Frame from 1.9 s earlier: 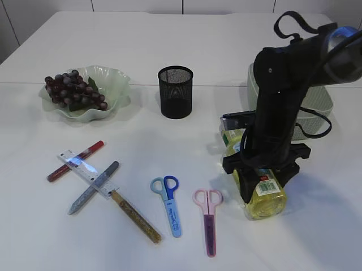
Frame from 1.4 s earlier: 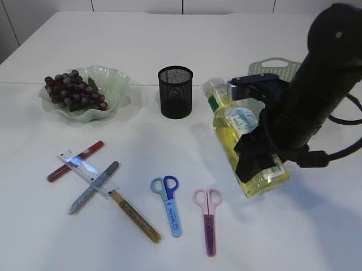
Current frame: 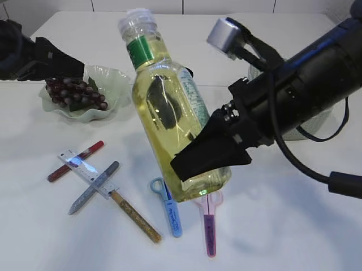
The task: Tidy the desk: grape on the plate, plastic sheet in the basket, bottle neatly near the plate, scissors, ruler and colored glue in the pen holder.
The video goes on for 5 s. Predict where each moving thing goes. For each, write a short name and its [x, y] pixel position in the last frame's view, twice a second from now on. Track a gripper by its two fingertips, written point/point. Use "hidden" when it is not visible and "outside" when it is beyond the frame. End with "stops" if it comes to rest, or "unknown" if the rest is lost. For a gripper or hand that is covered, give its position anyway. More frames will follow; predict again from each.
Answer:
bottle of yellow tea: [174, 115] [170, 66] [181, 52] [191, 40] [184, 80] [183, 83] [183, 84] [184, 82] [183, 78] [183, 79] [186, 80]
robot's left gripper: [75, 71]/[84, 71] [91, 91]/[96, 89] [97, 102]/[102, 100] [103, 82]/[106, 80] [103, 77]/[106, 74] [126, 85]/[128, 81] [135, 83]/[141, 75] [131, 63]/[134, 57] [131, 67]/[138, 60] [157, 65]/[165, 52] [172, 74]/[177, 62]
robot's right gripper: [178, 170]/[188, 158] [169, 124]/[179, 117] [185, 85]/[193, 82] [185, 99]/[192, 91] [179, 124]/[186, 117] [178, 129]/[185, 123] [178, 129]/[185, 123] [178, 128]/[185, 123] [176, 123]/[184, 119] [177, 124]/[185, 120] [178, 126]/[186, 122]

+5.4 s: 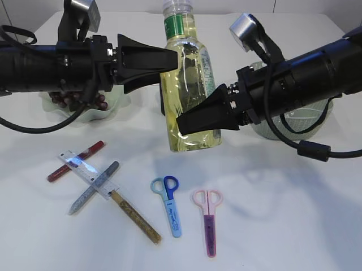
bottle of yellow tea: [188, 81] [190, 81] [191, 80] [189, 78] [188, 75] [186, 76] [185, 76] [185, 76] [186, 78] [180, 76] [165, 79]
robot's left gripper: [174, 75]/[179, 64] [174, 76]/[179, 63] [185, 82]/[191, 67] [188, 79]/[194, 65] [198, 72]/[202, 62] [205, 75]/[209, 67] [206, 74]/[209, 67] [206, 74]/[209, 66] [205, 76]/[209, 69] [201, 73]/[205, 66] [184, 76]/[190, 71]
robot's right gripper: [179, 127]/[188, 123] [179, 126]/[188, 123] [184, 129]/[192, 124] [180, 126]/[189, 122] [178, 121]/[188, 117] [176, 124]/[185, 119] [176, 124]/[185, 118] [175, 124]/[185, 119] [173, 127]/[187, 120] [171, 126]/[187, 121] [177, 136]/[193, 130]

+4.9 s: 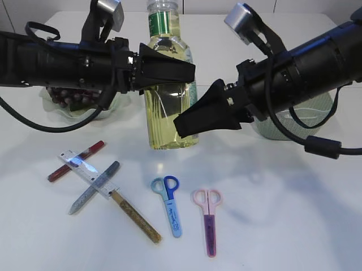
bottle of yellow tea: [169, 79] [151, 79] [134, 83] [103, 96] [62, 102] [34, 87] [19, 61] [11, 59] [3, 61] [2, 79] [13, 93]
robot's left gripper: [190, 77]/[195, 71] [172, 79]/[178, 74] [152, 90]/[161, 89] [118, 109]/[132, 108] [76, 108]/[96, 109] [39, 87]/[63, 90] [16, 61]/[43, 66] outside/[15, 17] outside/[13, 29] outside/[15, 59] [10, 86]/[32, 86]
robot's right gripper: [177, 132]/[194, 126] [183, 147]/[197, 139] [195, 158]/[209, 150] [229, 163]/[244, 151] [248, 162]/[264, 147] [258, 162]/[281, 151] [300, 155]/[335, 146] [297, 148]/[333, 141] [317, 123]/[355, 113] [323, 126]/[360, 115] [324, 124]/[361, 112]

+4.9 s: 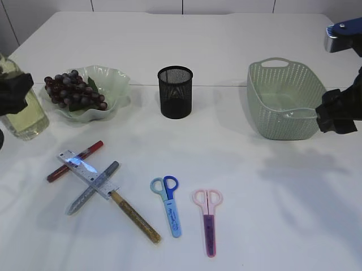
bottle of yellow tea: [11, 91] [25, 101] [32, 109] [36, 109] [37, 109] [38, 110] [39, 110] stops
robot's left gripper: [8, 78]/[30, 78] [21, 94]/[42, 94] [30, 103]/[51, 103] [38, 103]/[58, 104] [41, 103]/[61, 105] [39, 103]/[65, 105] [37, 96]/[62, 98] [39, 84]/[64, 88] [30, 70]/[57, 74] [16, 42]/[43, 46] outside/[18, 28]
robot's right gripper: [324, 124]/[361, 112] [322, 121]/[359, 108] [323, 118]/[360, 105] [321, 115]/[358, 102] [320, 114]/[357, 101] [319, 113]/[356, 100] [319, 113]/[356, 100] [319, 113]/[356, 100] [319, 113]/[356, 100] [320, 113]/[356, 100] [326, 122]/outside

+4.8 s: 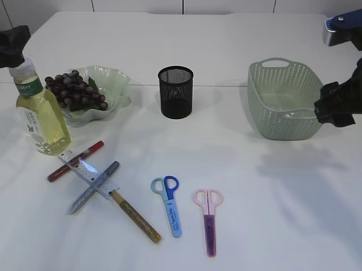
robot's left gripper: [2, 28]/[29, 31] outside/[5, 42] outside outside outside outside outside outside stops
robot's right gripper: [321, 115]/[358, 101] [339, 122]/outside [349, 150]/outside [337, 164]/outside [277, 180]/[320, 175] [230, 217]/[272, 215] [216, 205]/[256, 207] [210, 218]/[248, 216] [196, 221]/[231, 218] [202, 217]/[237, 214] [197, 221]/[232, 218]

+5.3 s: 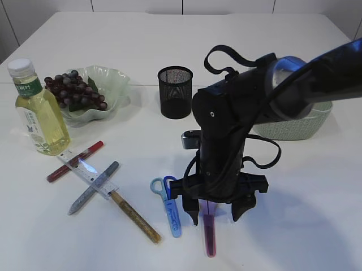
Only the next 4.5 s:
robot's right gripper: [197, 221]/[231, 218] [198, 225]/[232, 222] [198, 226]/[232, 222] [195, 228]/[229, 225] [194, 229]/[229, 226] [197, 232]/[232, 228] [197, 232]/[232, 228] [206, 231]/[222, 230] [211, 230]/[221, 228] [215, 228]/[224, 225]

